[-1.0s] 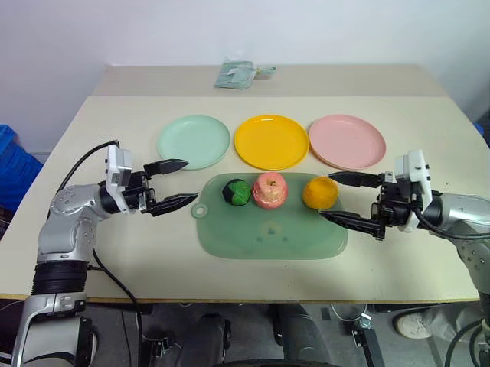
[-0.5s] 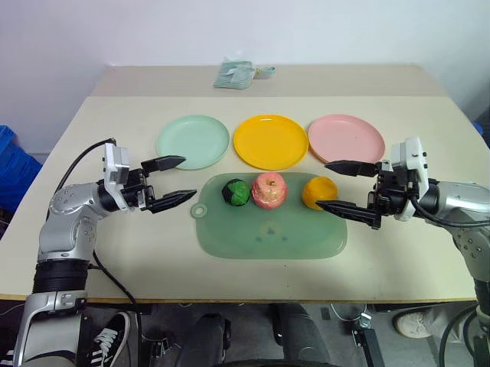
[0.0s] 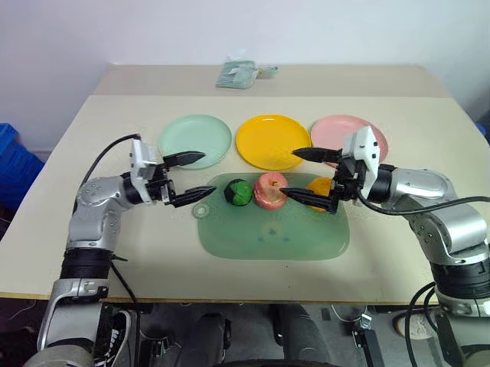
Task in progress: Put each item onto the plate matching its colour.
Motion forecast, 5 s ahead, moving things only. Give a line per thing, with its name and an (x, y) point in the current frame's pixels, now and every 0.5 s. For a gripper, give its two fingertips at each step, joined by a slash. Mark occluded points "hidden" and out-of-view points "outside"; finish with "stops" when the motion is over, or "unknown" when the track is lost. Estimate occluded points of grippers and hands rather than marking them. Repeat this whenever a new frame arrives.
green and black ball: (237, 193) (237, 193) (237, 193) (231, 184) (204, 143) (179, 126) (177, 135) (176, 144) (176, 144) (178, 144) (173, 146)
pink apple: (269, 190) (269, 190) (269, 190) (269, 190) (269, 190) (269, 190) (267, 190) (264, 190) (264, 190) (293, 108) (325, 138)
left gripper: (206, 154)/(217, 187) (239, 165)/(250, 196) (242, 176)/(250, 201) (238, 173)/(246, 194) (204, 131)/(221, 147) (179, 123)/(198, 130) (191, 147)/(201, 167) (203, 172)/(204, 205) (204, 175)/(209, 209) (201, 161)/(212, 192) (203, 149)/(217, 177)
right gripper: (292, 152)/(279, 190) (281, 144)/(269, 185) (285, 145)/(272, 185) (288, 140)/(273, 179) (289, 117)/(268, 153) (273, 114)/(250, 145) (270, 136)/(251, 166) (267, 158)/(252, 186) (266, 171)/(252, 200) (300, 92)/(280, 112) (341, 118)/(327, 122)

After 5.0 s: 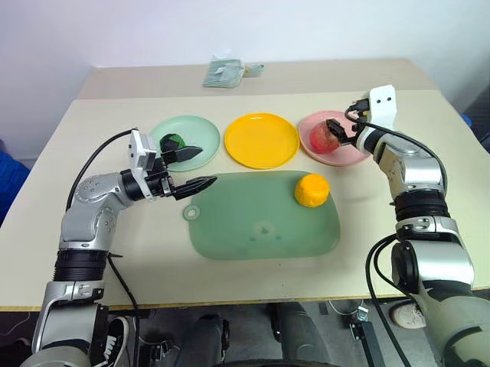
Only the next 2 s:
orange: (312, 190) (319, 193) (312, 182) (278, 131) (280, 144)
left gripper: (203, 149)/(217, 177) (208, 163)/(216, 197) (206, 168)/(215, 199) (187, 161)/(208, 179) (193, 164)/(213, 188)
right gripper: (341, 118)/(327, 122) (314, 143)/(301, 169) (315, 169)/(300, 194) (282, 122)/(263, 138) (288, 111)/(270, 135)

